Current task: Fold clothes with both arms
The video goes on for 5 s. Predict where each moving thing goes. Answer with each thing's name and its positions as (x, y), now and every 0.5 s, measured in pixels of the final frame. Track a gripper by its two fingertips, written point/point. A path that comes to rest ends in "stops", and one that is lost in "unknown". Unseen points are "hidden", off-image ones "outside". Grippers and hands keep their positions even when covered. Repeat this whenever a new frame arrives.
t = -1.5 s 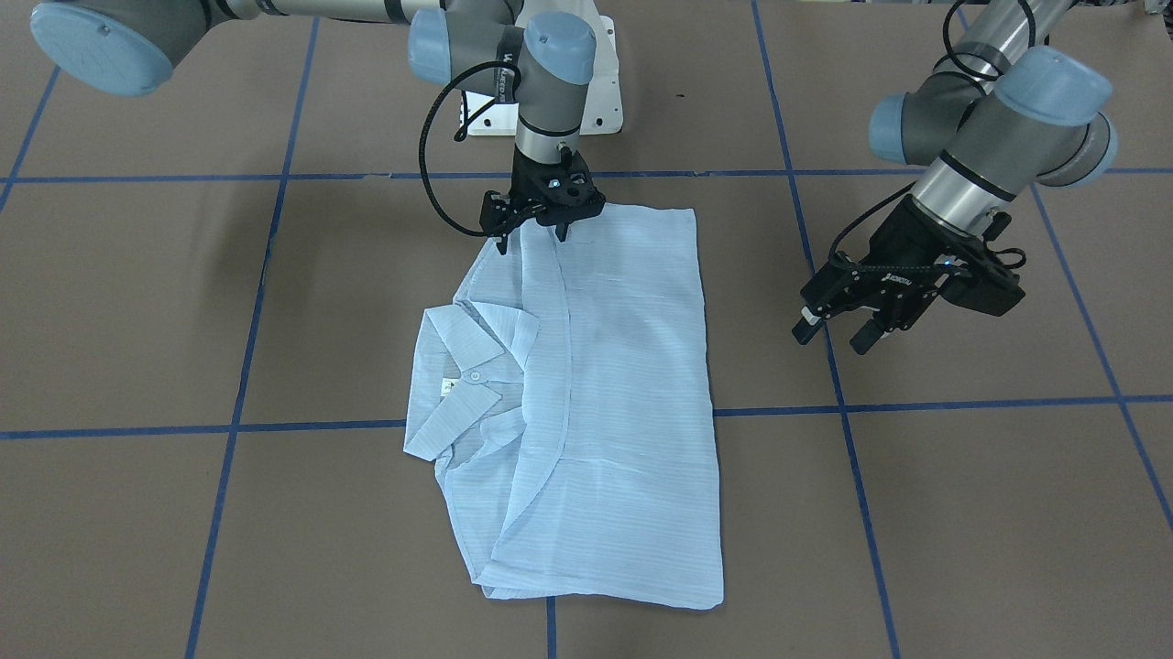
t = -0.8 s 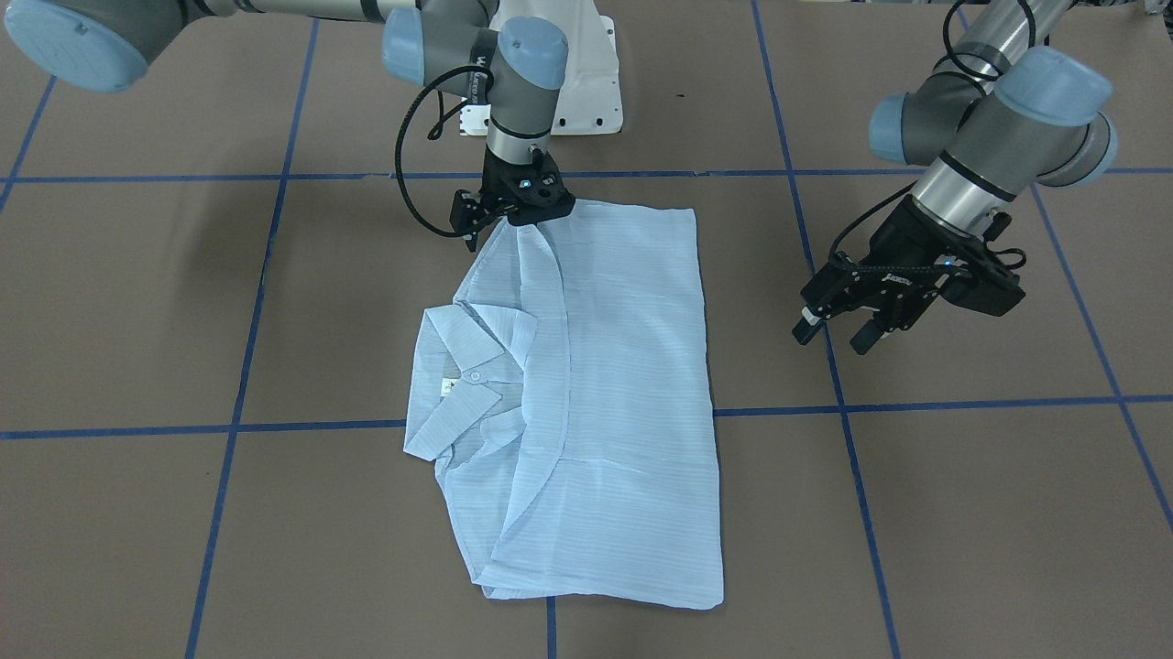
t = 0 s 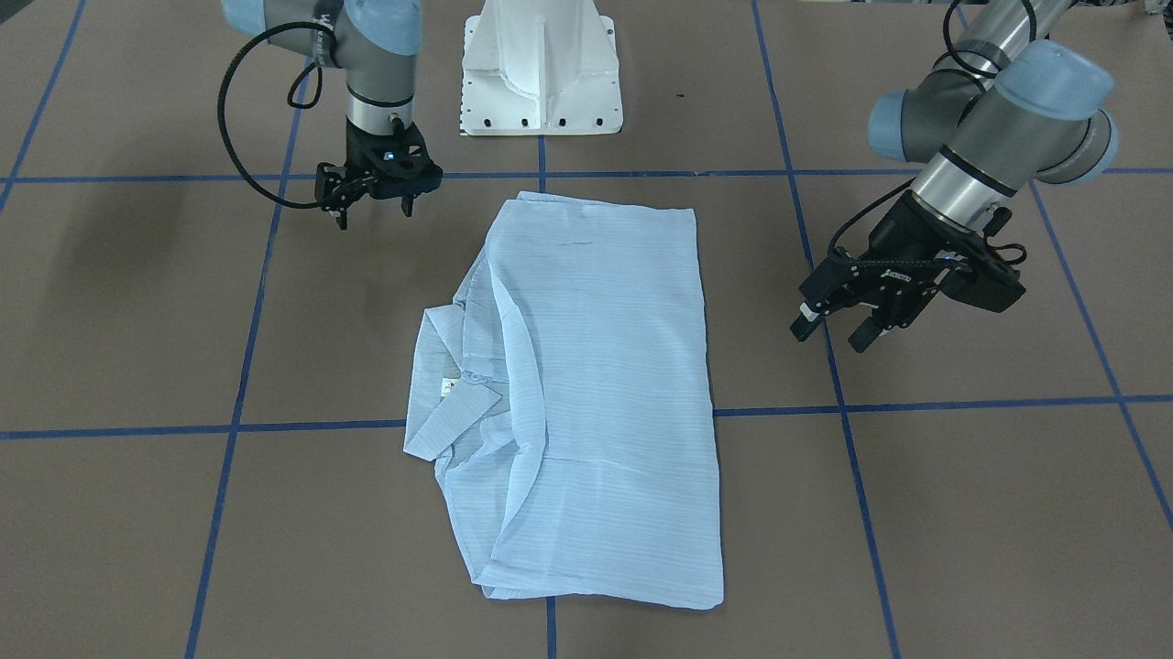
robot's left gripper: (851, 348)/(797, 336) (850, 346)/(796, 334) (850, 346)/(796, 334) (852, 346)/(798, 334) (858, 351)/(803, 340) (858, 352)/(803, 342) (860, 352)/(805, 342) (860, 352)/(806, 342) (861, 352)/(807, 342) (862, 348)/(809, 338) (824, 284)/(778, 276)
robot's right gripper: (395, 212)/(335, 224) (352, 207)/(290, 217) (435, 203)/(373, 198) (512, 205)/(474, 182) (524, 215)/(501, 185) (522, 226)/(501, 196) (522, 232)/(501, 203) (526, 235)/(508, 209) (523, 235)/(512, 219) (519, 225)/(519, 224) (512, 214)/(511, 213)

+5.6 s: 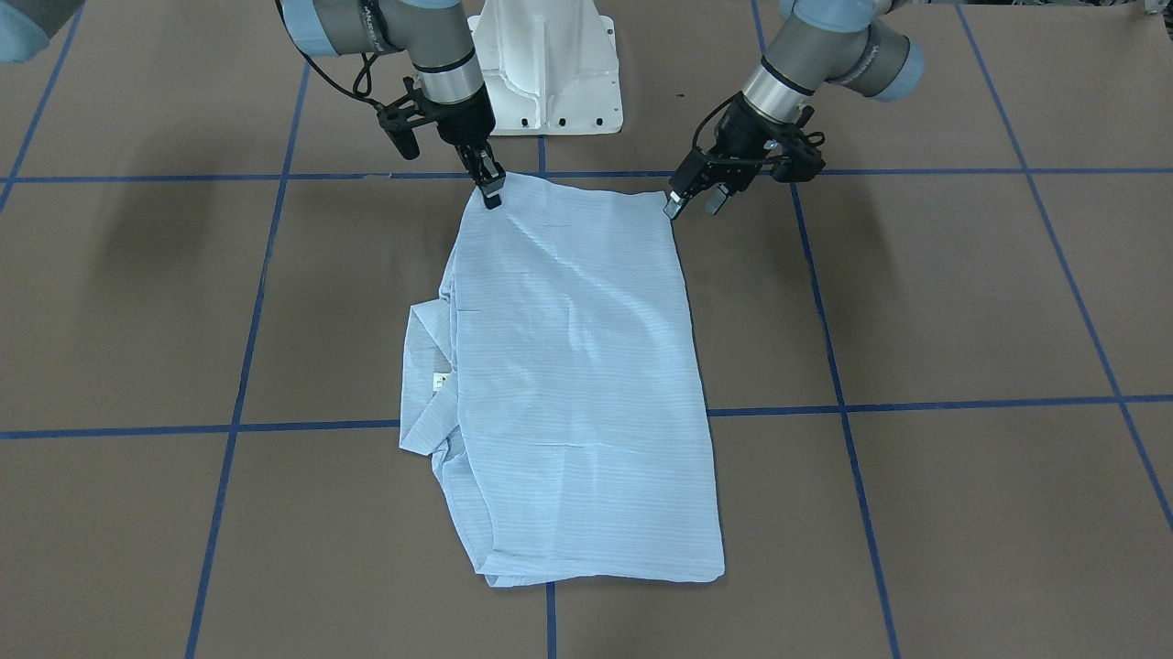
light blue shirt: (570, 390) (570, 390) (570, 390) (570, 390) (570, 389) (563, 373) (557, 358) (552, 352) (556, 377) (559, 403) (559, 403)
robot's left gripper: (706, 215)/(669, 218) (679, 197)/(645, 203) (669, 198)/(643, 203) (658, 200)/(646, 202) (643, 184)/(643, 184) (628, 117)/(628, 117) (629, 110)/(629, 110) (661, 281)/(661, 281) (701, 427)/(700, 427) (755, 495)/(715, 507) (810, 473)/(750, 476)
robot's right gripper: (494, 207)/(493, 206) (494, 206)/(493, 206) (494, 206)/(494, 206) (494, 206)/(493, 206) (492, 201)/(492, 200) (470, 159)/(469, 158) (457, 176)/(457, 176) (479, 338)/(479, 337) (491, 456)/(490, 455) (477, 531)/(447, 502) (338, 551)/(280, 517)

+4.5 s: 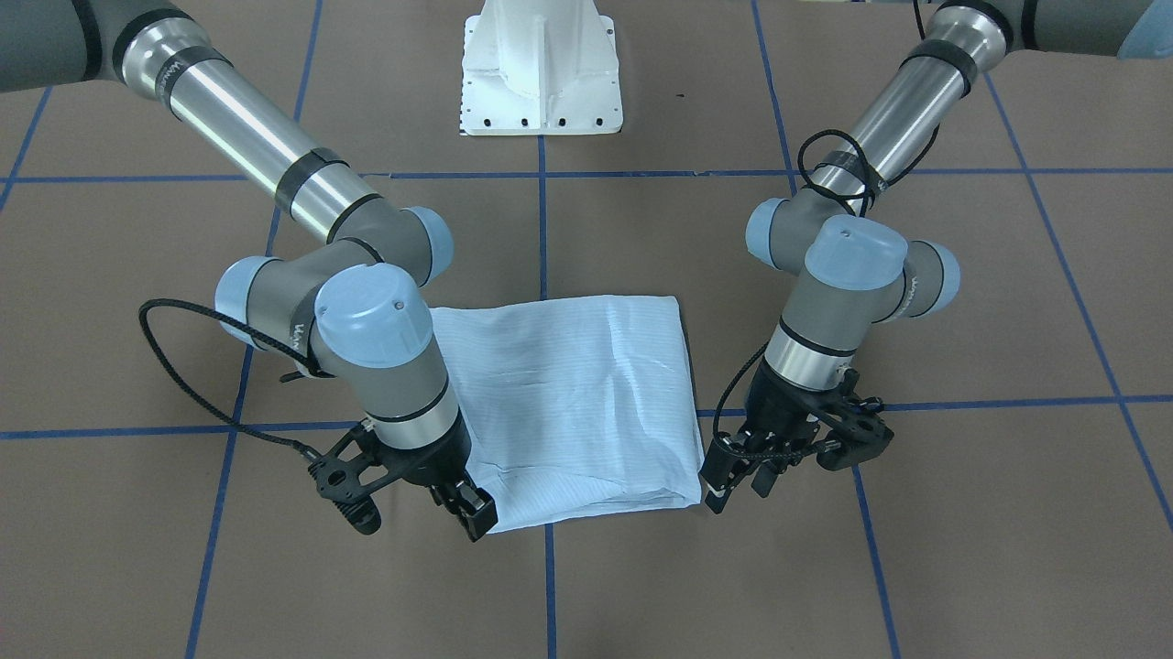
robot's left gripper: (755, 495)/(715, 507) (810, 473)/(750, 476) (1039, 406)/(965, 384) outside/(1091, 295) outside outside outside outside outside outside outside
robot's right gripper: (477, 531)/(447, 502) (338, 551)/(280, 517) (91, 505)/(13, 503) outside outside outside outside outside outside outside outside

